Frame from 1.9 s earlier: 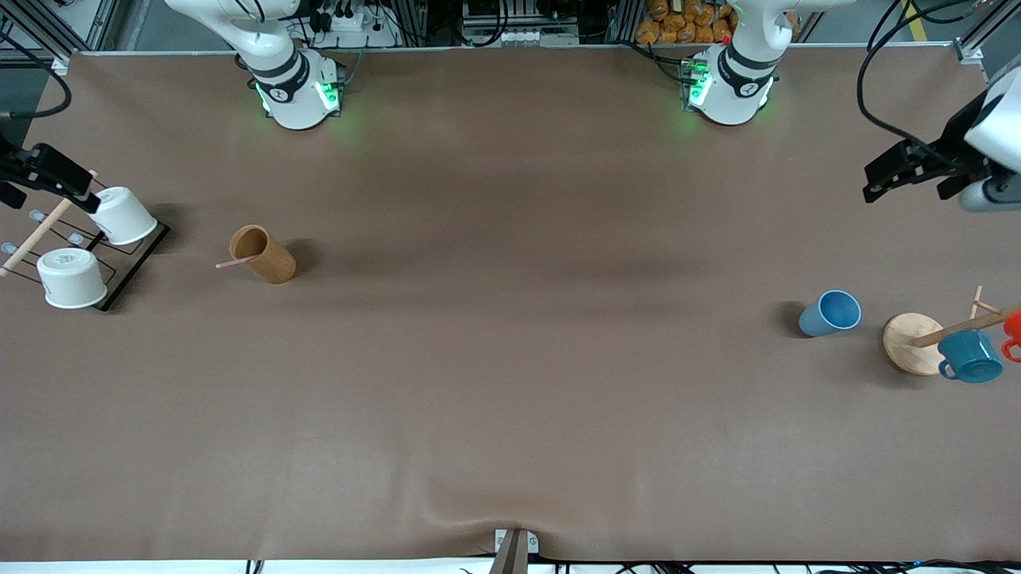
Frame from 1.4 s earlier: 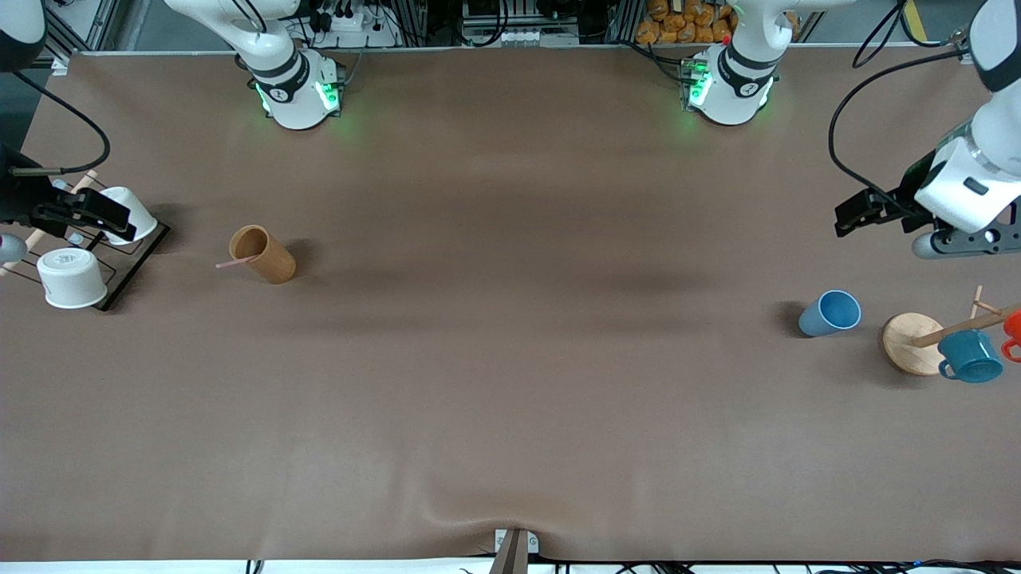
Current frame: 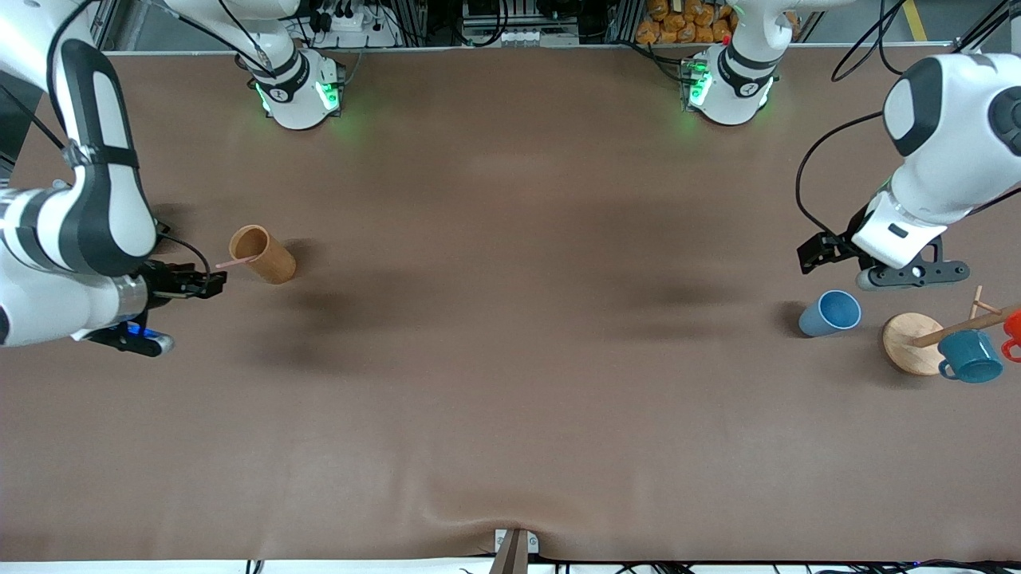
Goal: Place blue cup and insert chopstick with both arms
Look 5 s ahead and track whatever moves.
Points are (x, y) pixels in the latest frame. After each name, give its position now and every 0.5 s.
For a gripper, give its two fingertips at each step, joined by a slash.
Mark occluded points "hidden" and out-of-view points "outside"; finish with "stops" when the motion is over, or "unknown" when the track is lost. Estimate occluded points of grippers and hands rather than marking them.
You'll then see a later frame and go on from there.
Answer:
blue cup: (830, 314) (830, 314) (830, 314) (830, 314) (830, 314) (820, 315) (799, 317) (703, 294) (578, 271) (507, 264) (503, 262)
pink chopstick: (247, 260) (247, 260) (247, 260) (247, 260) (247, 254) (238, 247) (218, 243) (250, 250) (286, 261) (314, 253) (332, 246)
robot's left gripper: (806, 270)/(859, 266) (798, 288)/(849, 285) (798, 313)/(846, 308) (795, 315)/(840, 310) (796, 313)/(833, 308) (804, 311)/(811, 310) (798, 313)/(800, 313) (685, 289)/(688, 289) (560, 262)/(563, 262) (492, 255)/(494, 255) (487, 258)/(494, 258)
robot's right gripper: (191, 268)/(223, 276) (217, 264)/(233, 268) (218, 258)/(230, 261) (220, 259)/(224, 260) (219, 253)/(223, 254) (202, 235)/(206, 236) (169, 223)/(174, 224) (207, 230)/(211, 231) (241, 243)/(245, 244) (274, 234)/(279, 236) (295, 229)/(299, 231)

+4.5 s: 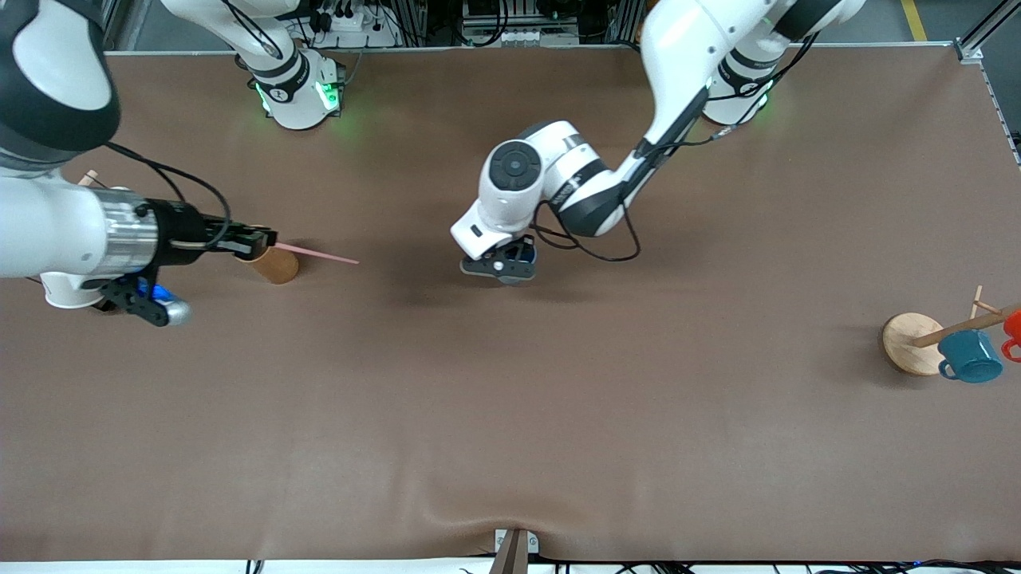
pink chopstick: (313, 254) (332, 246) (340, 245) (404, 243) (467, 252) (488, 254) (490, 258) stops
robot's left gripper: (494, 255)/(496, 255) (488, 257)/(493, 258) (465, 254)/(503, 257) (575, 284)/(631, 274) (711, 292)/(769, 274) (782, 269)/(848, 259) (827, 244)/(893, 239) (841, 220)/(909, 214) (851, 215)/(918, 209) (851, 206)/(918, 201) (841, 205)/(908, 201)
robot's right gripper: (270, 235)/(274, 237) (295, 229)/(299, 231) (298, 228)/(302, 231) (376, 227)/(380, 229) (446, 231)/(449, 234) (477, 231)/(480, 235) (445, 223)/(469, 250) (308, 207)/(344, 248) (180, 235)/(229, 260) (98, 266)/(155, 273) (96, 248)/(152, 251)

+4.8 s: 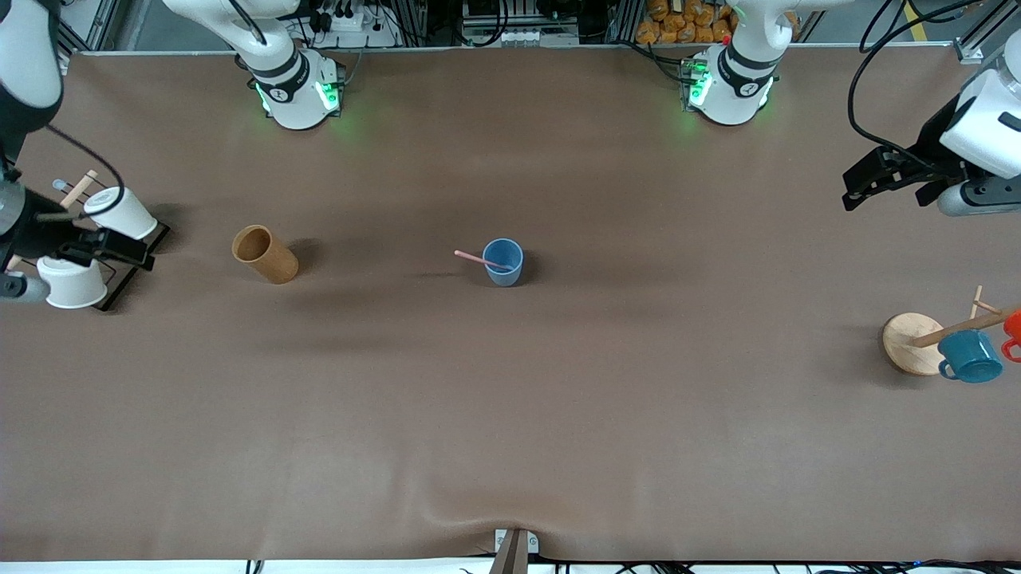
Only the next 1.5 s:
robot's right gripper: (92, 262)/(149, 265) (84, 242)/(143, 244) (76, 234)/(137, 234) (73, 231)/(135, 231)

